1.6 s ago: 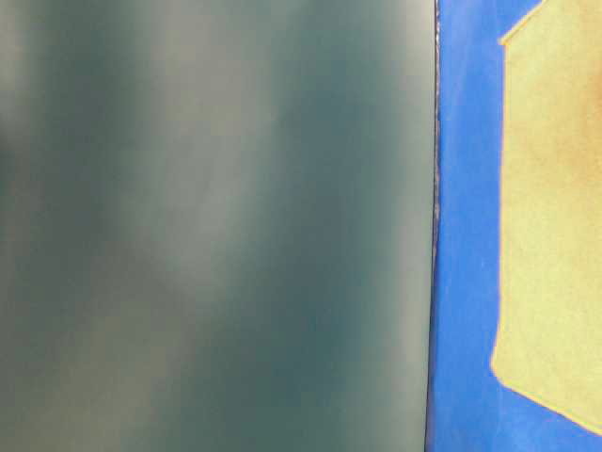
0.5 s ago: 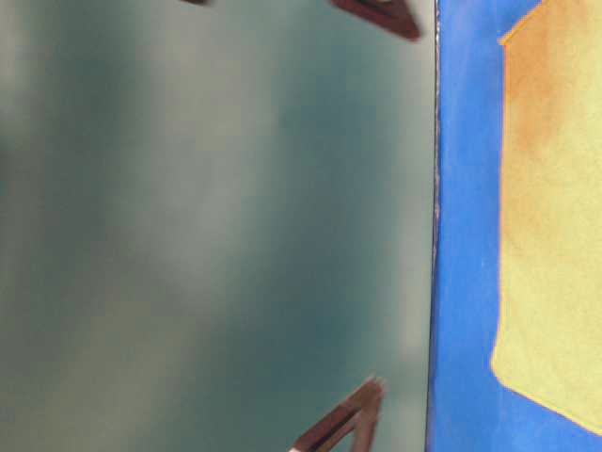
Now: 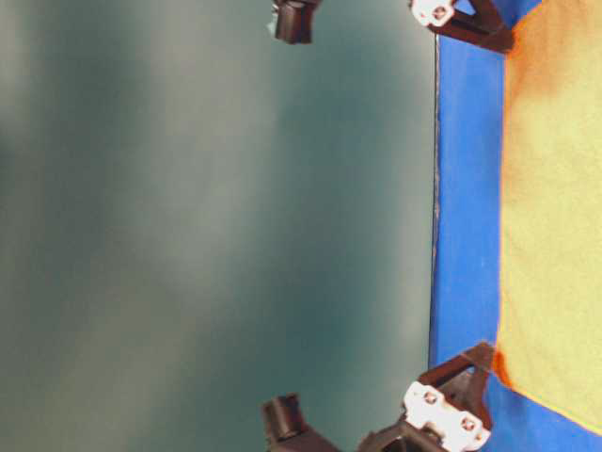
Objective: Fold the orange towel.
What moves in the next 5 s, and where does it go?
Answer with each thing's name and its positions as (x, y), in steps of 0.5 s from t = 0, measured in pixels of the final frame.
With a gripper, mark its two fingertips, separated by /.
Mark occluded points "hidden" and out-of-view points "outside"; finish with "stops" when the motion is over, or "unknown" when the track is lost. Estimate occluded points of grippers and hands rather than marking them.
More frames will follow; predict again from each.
orange towel: (557, 217) (556, 216) (554, 215) (541, 212) (525, 209) (563, 213) (585, 226) stops
left gripper: (494, 351)/(485, 344) (494, 349)/(487, 342) (495, 347)/(488, 340) (474, 350)/(467, 343) (447, 354)/(440, 348) (554, 400)/(546, 393) outside outside (600, 447)/(580, 436) (585, 425)/(538, 402) (573, 398)/(531, 391)
right gripper: (512, 49)/(507, 45) (509, 47)/(504, 45) (506, 46)/(502, 45) (475, 45)/(471, 45) (437, 44)/(433, 45) (514, 8)/(508, 9) outside outside outside outside outside

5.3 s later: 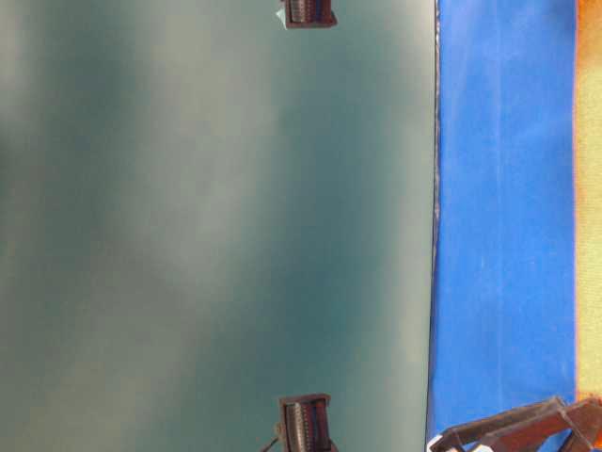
orange towel: (589, 222) (589, 222) (577, 222) (496, 225) (480, 224) (454, 179) (456, 120) (482, 73) (527, 45) (533, 113) (537, 124)
left gripper: (600, 403)/(563, 400) (595, 407)/(588, 401) (564, 426)/(559, 419) (402, 419)/(397, 411) (349, 384)/(341, 375) (355, 240)/(344, 231) (361, 98)/(348, 89) (404, 15)/(388, 7) (499, 0)/(482, 0) (600, 146)/(599, 140) (600, 169)/(593, 163)
right gripper: outside outside (561, 0)/(555, 0) outside (378, 22)/(373, 23) (344, 95)/(339, 95) (337, 125)/(332, 125) (351, 125)/(346, 125) (380, 106)/(376, 106) (417, 176)/(411, 179) (419, 190)/(412, 193)

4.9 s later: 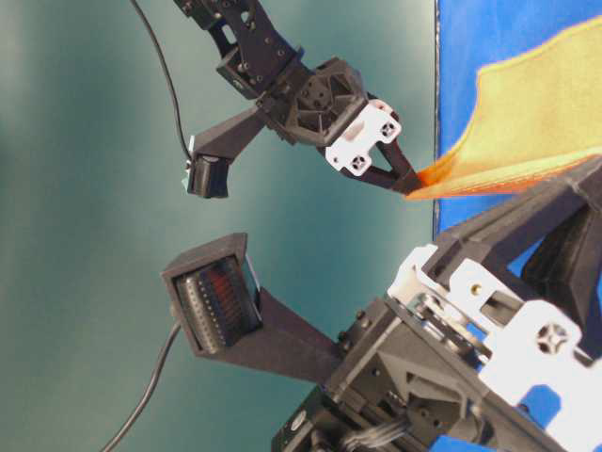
orange towel: (536, 119) (539, 143) (540, 155) (540, 156) (540, 156) (540, 156) (542, 156) (543, 158) (534, 164) (525, 170) (512, 171)
left gripper: (600, 165)/(600, 158) (600, 187)/(557, 182) (458, 262)/(418, 255) (334, 346)/(316, 339) (312, 342)/(299, 337) (394, 264)/(385, 258) (457, 237)/(450, 232) (495, 232)/(490, 226) (477, 242)/(471, 236) (458, 250)/(452, 244) (427, 247)/(422, 242)
right gripper: (420, 188)/(413, 192) (416, 197)/(410, 199) (366, 147)/(360, 147) (317, 54)/(311, 56) (301, 26)/(293, 29) (396, 63)/(390, 67) (462, 89)/(457, 91) (500, 104)/(496, 107) (469, 110)/(464, 113) (442, 117)/(436, 120) (417, 114)/(411, 118)

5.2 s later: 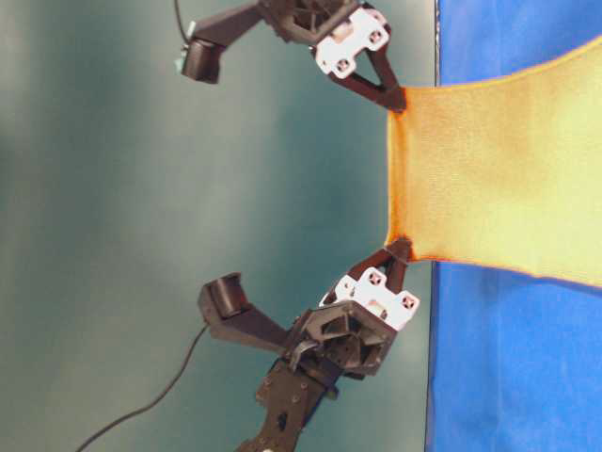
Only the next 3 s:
orange towel: (505, 169) (515, 166) (560, 162) stops
left gripper: (410, 243)/(404, 238) (445, 268)/(437, 263) (575, 275)/(565, 268) (588, 289)/(569, 275) (600, 303)/(572, 282) (395, 407)/(368, 367) outside
right gripper: (404, 107)/(399, 111) (435, 93)/(428, 96) (554, 64)/(546, 69) (578, 44)/(566, 50) (600, 24)/(585, 32) (395, 2)/(385, 13) outside

